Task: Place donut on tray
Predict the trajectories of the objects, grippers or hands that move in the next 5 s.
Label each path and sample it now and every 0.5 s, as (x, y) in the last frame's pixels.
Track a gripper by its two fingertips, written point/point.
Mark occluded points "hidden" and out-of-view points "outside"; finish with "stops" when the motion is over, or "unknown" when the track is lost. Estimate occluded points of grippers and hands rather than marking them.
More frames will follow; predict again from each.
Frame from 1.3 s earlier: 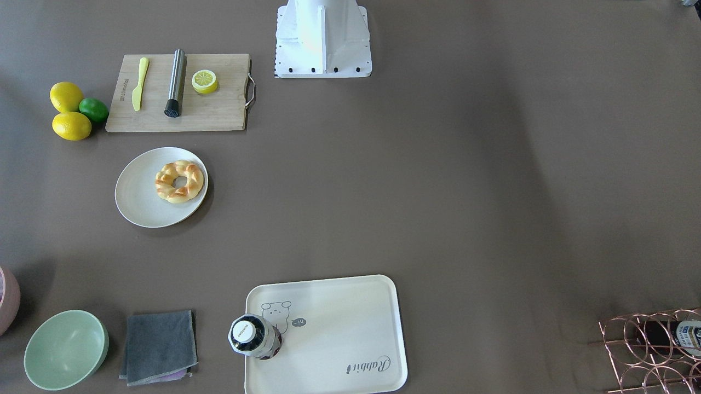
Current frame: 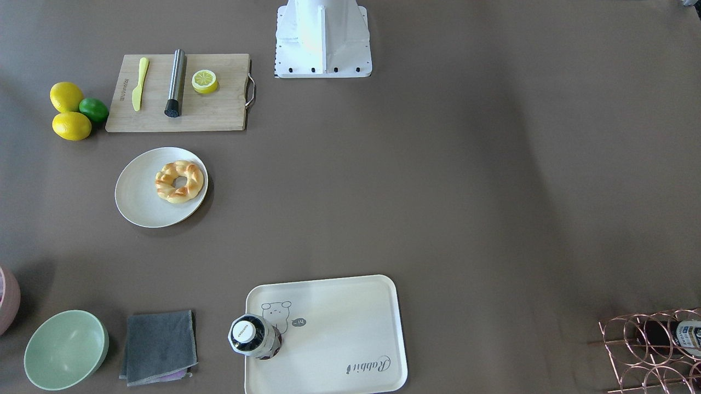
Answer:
white round plate: (161, 187) (161, 187) (161, 187) (161, 187) (161, 187) (161, 187) (161, 187) (162, 185) (167, 182) (186, 178) (223, 171)
golden twisted donut: (179, 182) (179, 182) (179, 182) (179, 182) (179, 182) (179, 182) (179, 181) (179, 178) (183, 175) (204, 171) (241, 165)
robot's right gripper: outside outside (0, 185)/outside (92, 188)/(51, 202) (131, 189)/(95, 202) (137, 188)/(102, 200) (132, 192)/(111, 199) (130, 193)/(116, 198) (129, 192)/(126, 193) (122, 185)/(120, 186) (186, 185)/(184, 186)

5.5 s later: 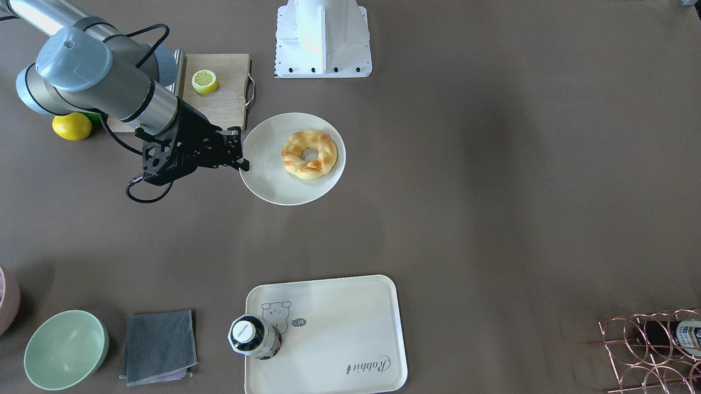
white round plate: (292, 159) (304, 155) (316, 152) (325, 150) (327, 149) (328, 148) (333, 150) stops
golden twisted donut: (309, 154) (321, 151) (333, 148) (341, 145) (344, 145) (346, 145) (350, 147) stops
robot's left gripper: outside (650, 160)/(620, 148) (539, 172)/(509, 162) (491, 170)/(461, 161) (466, 171)/(434, 162) (449, 169)/(418, 160) (436, 163)/(405, 154) (423, 162)/(393, 153) (408, 161)/(391, 157) (395, 156)/(380, 152) (390, 155)/(384, 154)
robot's right gripper: (246, 169)/(245, 170) (267, 162)/(265, 163) (274, 160)/(272, 160) (282, 157)/(280, 158) (284, 156)/(282, 157) (284, 156)/(282, 157) (290, 158)/(288, 158) stops

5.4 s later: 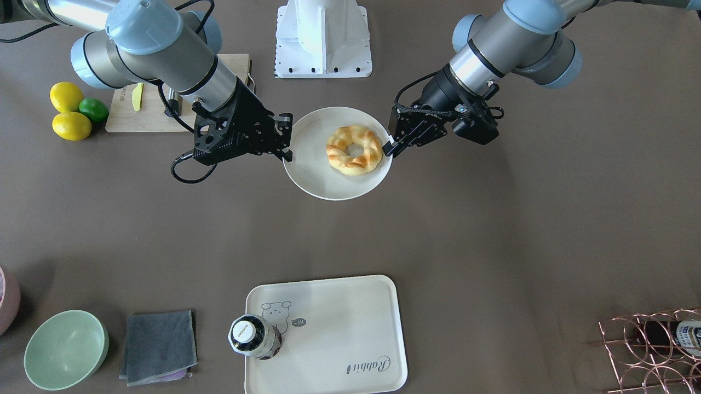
white round plate: (337, 153) (339, 154) (341, 155) (347, 157) (380, 162) (420, 169) (438, 176) (456, 184) (441, 210) (391, 254) (365, 286)
golden twisted donut: (354, 150) (355, 150) (357, 151) (361, 153) (393, 157) (432, 164) (450, 171) (467, 178) (452, 202) (403, 243) (376, 272)
robot's left gripper: (389, 156)/(385, 154) (388, 157)/(386, 156) (389, 158)/(387, 158) (390, 159)/(388, 159) (418, 163)/(417, 163) (482, 165)/(481, 165) (533, 162)/(532, 162) (528, 170)/(527, 170) (484, 191)/(483, 191) (431, 230)/(430, 230) (398, 277)/(397, 278)
robot's right gripper: (290, 159)/(288, 160) (290, 159)/(288, 160) (299, 157)/(277, 162) (303, 150)/(264, 160) (270, 160)/(231, 168) (215, 180)/(177, 185) (111, 204)/(70, 208) (8, 199)/outside outside outside outside

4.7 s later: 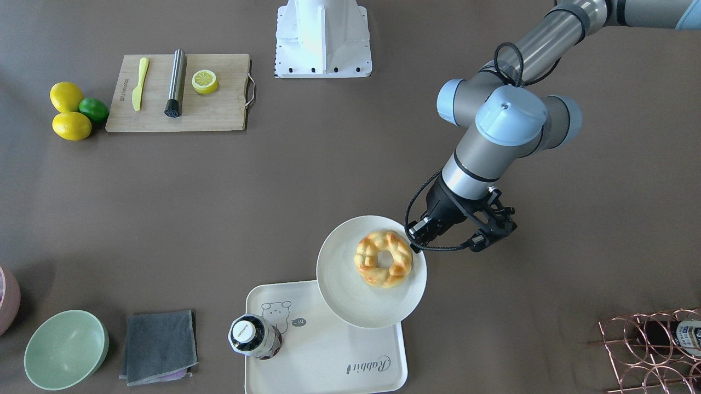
white round plate: (371, 271) (361, 296) (350, 320) (343, 336) stops
golden twisted donut: (383, 258) (372, 281) (360, 304) (352, 320) stops
robot's left gripper: (417, 248)/(416, 249) (394, 290)/(393, 291) (388, 304)/(387, 305) (381, 303)/(380, 304) (386, 299)/(374, 308) (398, 285)/(367, 305) (447, 248)/(415, 262) (554, 199)/(521, 208) (679, 172)/(640, 177) outside outside

